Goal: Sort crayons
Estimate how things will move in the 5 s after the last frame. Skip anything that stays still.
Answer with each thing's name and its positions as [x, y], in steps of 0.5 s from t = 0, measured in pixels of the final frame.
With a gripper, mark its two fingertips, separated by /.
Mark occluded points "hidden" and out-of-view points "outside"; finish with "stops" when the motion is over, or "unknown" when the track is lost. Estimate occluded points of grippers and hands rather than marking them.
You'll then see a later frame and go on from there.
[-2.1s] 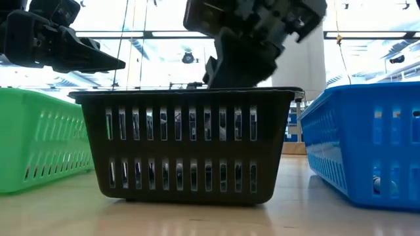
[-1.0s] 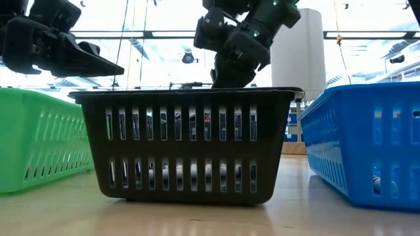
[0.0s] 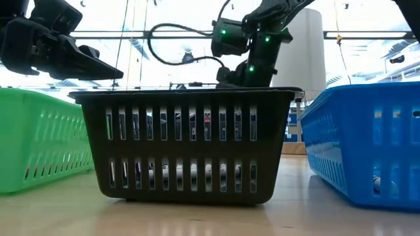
white marker with black cap: hidden hidden hidden hidden hidden [299, 158] [293, 157] [282, 151] [269, 136] hidden hidden
robot's right gripper: [240, 135]/[246, 134] [243, 142]/[253, 140] [248, 155]/[259, 153] [264, 152]/[267, 148] [290, 150]/[283, 147] [306, 165]/[299, 163] [300, 164]/[300, 164] [280, 152]/[279, 152] [265, 140]/[265, 140] [242, 110]/[242, 110] [231, 94]/[230, 94]

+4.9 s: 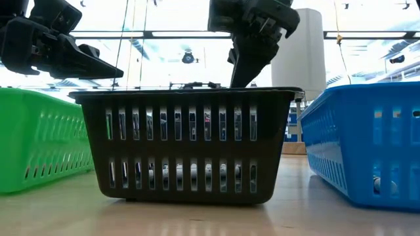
white marker with black cap: hidden hidden [197, 57] [204, 78] [196, 152] [192, 172] stops
robot's right gripper: [233, 96]/[232, 96] [219, 80]/[219, 81] [198, 54]/[197, 55] [199, 80]/[198, 81] [210, 95]/[210, 103] [209, 104]/[212, 107] [224, 138]/[231, 138] [230, 154]/[237, 154] [238, 158]/[246, 157] [243, 161]/[246, 160] [245, 159]/[245, 159]

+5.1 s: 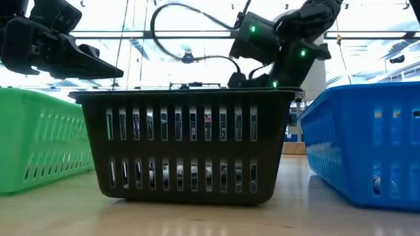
pink crayon: hidden hidden [173, 56] [156, 53] [127, 48] [104, 44] [107, 45] [110, 47] [110, 47] [109, 50] [62, 51]
robot's left gripper: [123, 73]/[116, 72] [123, 73]/[116, 72] [123, 73]/[117, 72] [126, 75]/[121, 74] [125, 78]/[119, 77] [104, 64]/[84, 59] [108, 46]/[87, 38] [103, 42]/[97, 40] [102, 42]/[99, 41] [101, 46]/[98, 44] [54, 46]/[48, 44]
robot's right gripper: [245, 155]/[246, 155] [212, 114]/[212, 115] [183, 69]/[184, 70] [173, 47]/[173, 49] [108, 39]/[110, 42] [116, 52]/[117, 53] [120, 55]/[122, 56] [120, 52]/[122, 53] [119, 52]/[123, 54] [116, 46]/[126, 54] [137, 52]/[145, 58]

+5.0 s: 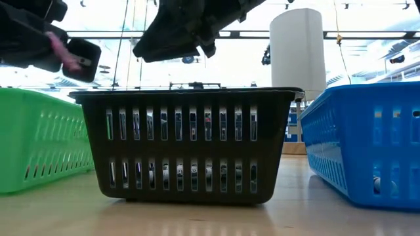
pink crayon: [62, 51] [19, 78] hidden hidden hidden hidden hidden hidden hidden hidden hidden
robot's left gripper: [54, 46]/[48, 44] [12, 95]/[4, 93] outside [0, 83]/outside [20, 76]/outside [24, 81]/outside [30, 83]/outside [53, 88]/[21, 77] [87, 96]/[67, 88] [92, 98]/[75, 90] [93, 99]/[76, 92]
robot's right gripper: [137, 52]/[145, 58] [138, 51]/[147, 56] [138, 51]/[146, 56] [186, 107]/[195, 108] [238, 146]/[246, 143] [245, 156]/[253, 153] [241, 142]/[247, 140] [252, 152]/[250, 150] [248, 150]/[245, 149] [244, 159]/[241, 157] [245, 161]/[243, 160]

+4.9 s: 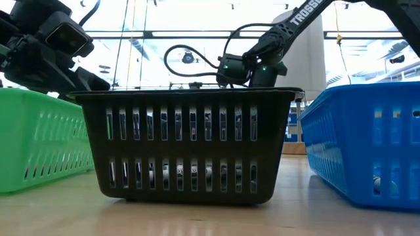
robot's left gripper: [90, 98]/[73, 91] [110, 103]/[99, 99] [109, 105]/[98, 101] [109, 105]/[98, 101] [109, 105]/[98, 101] [109, 105]/[98, 101] [109, 105]/[98, 101] [109, 105]/[98, 101] [109, 105]/[99, 100] [111, 106]/[102, 101] [126, 89]/[118, 84]
robot's right gripper: [245, 160]/[242, 159] [236, 150]/[235, 150] [193, 96]/[193, 97] [190, 92]/[191, 95] [202, 109]/[203, 111] [203, 107]/[204, 112] [202, 104]/[203, 111] [213, 77]/[213, 97] [198, 78]/[200, 85] [192, 114]/[195, 117] [192, 115]/[193, 116]

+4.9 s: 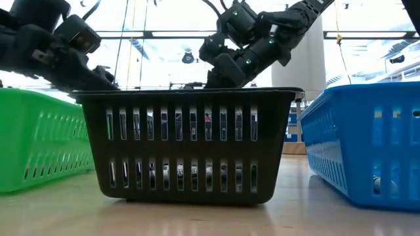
robot's left gripper: [124, 94]/[116, 90] [131, 81]/[125, 76] [126, 103]/[121, 101] [127, 106]/[124, 107] [128, 104]/[127, 105] [130, 100]/[129, 100] [126, 108]/[124, 109] stops
robot's right gripper: [188, 109]/[189, 111] [196, 111]/[196, 112] [208, 122]/[210, 122] [202, 119]/[205, 119] [201, 131]/[205, 131] [198, 134]/[203, 134] [201, 131]/[206, 131] [205, 135]/[210, 134] [203, 136]/[207, 135] [203, 138]/[206, 138] [211, 150]/[215, 149]

